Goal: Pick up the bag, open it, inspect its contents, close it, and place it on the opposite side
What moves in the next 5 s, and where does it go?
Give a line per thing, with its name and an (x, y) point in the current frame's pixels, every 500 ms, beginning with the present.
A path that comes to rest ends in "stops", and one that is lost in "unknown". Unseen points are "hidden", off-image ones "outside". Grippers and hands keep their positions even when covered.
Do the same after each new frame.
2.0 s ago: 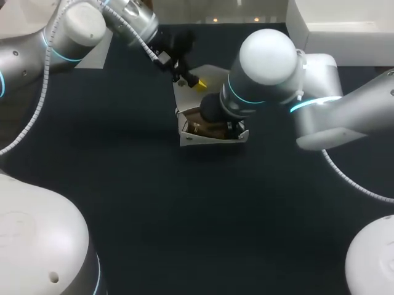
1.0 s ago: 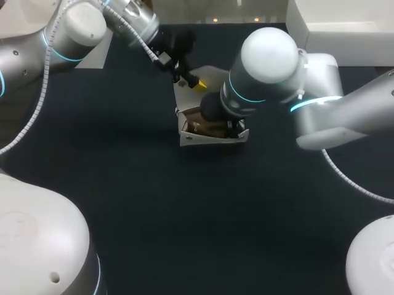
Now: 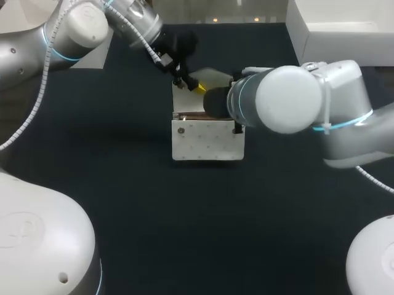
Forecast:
white handbag: (208, 118) (207, 117) (206, 122) (205, 130) (203, 130) (201, 130) (200, 131) (199, 132) (198, 134) (198, 136) (198, 138)
robot's left gripper: (201, 88) (201, 88) (202, 95) (202, 106) (201, 105) (197, 99) (197, 107) (197, 111) (195, 114) (195, 115) (195, 119)
robot's right gripper: (230, 100) (232, 116) (231, 128) (236, 137) (231, 138) (225, 147) (219, 150) (221, 148) (220, 146) stops

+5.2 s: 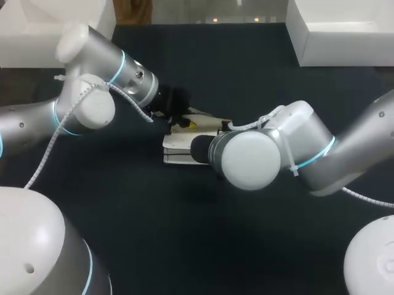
robot's left gripper: (193, 122) (190, 113) (187, 117) (187, 117) (186, 132) (185, 127) (185, 125) (186, 132) stops

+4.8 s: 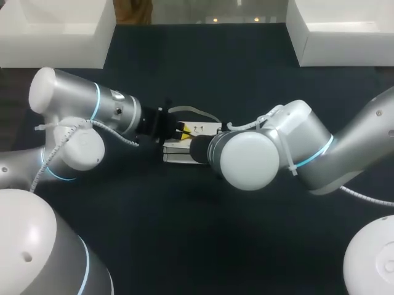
robot's left gripper: (186, 132) (187, 132) (183, 126) (174, 119) (167, 117) (169, 115) (160, 105) (158, 108) (158, 117) (157, 120) (162, 124)
robot's right gripper: (218, 146) (219, 146) (219, 145) (224, 137) (234, 122) (237, 120) (248, 107) (260, 116) (256, 117) (248, 123) (241, 128)

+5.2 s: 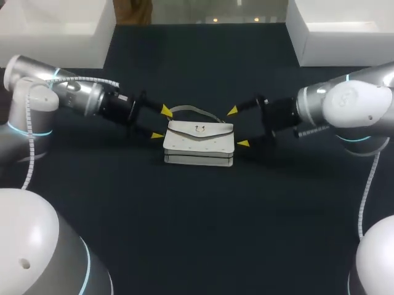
white handbag: (199, 141) (199, 141) (199, 141) (199, 141) (199, 141) (199, 141) (199, 141) (199, 141) (199, 141) (198, 141) (208, 136)
robot's left gripper: (164, 124) (167, 123) (171, 123) (173, 125) (172, 128) (171, 129) (171, 129) (159, 124) (149, 123) (145, 124) (143, 119)
robot's right gripper: (238, 129) (236, 130) (230, 132) (230, 132) (230, 135) (230, 134) (230, 134) (238, 135) (236, 144) (231, 144) (242, 139)

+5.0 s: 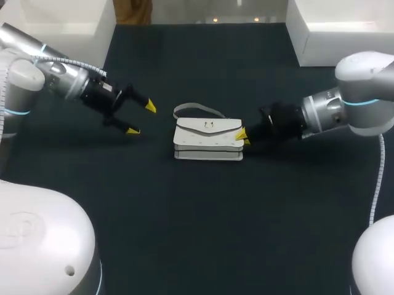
white handbag: (208, 136) (221, 131) (233, 125) (268, 115) (295, 106) (307, 102) (317, 97) (332, 91) (347, 84) (357, 82) (360, 85)
robot's left gripper: (143, 119) (141, 113) (134, 110) (109, 97) (93, 89) (89, 86) (82, 81) (73, 80) stops
robot's right gripper: (242, 139) (253, 135) (264, 126) (300, 111) (331, 102) (335, 100) (353, 92) (371, 85) (379, 78) (392, 79) outside

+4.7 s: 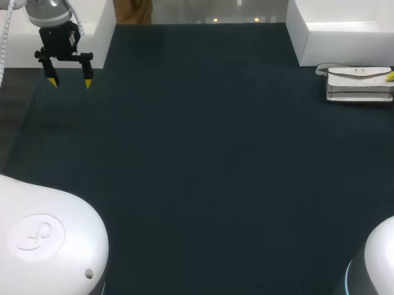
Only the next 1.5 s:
robot's right gripper: (392, 80) outside outside (390, 76)

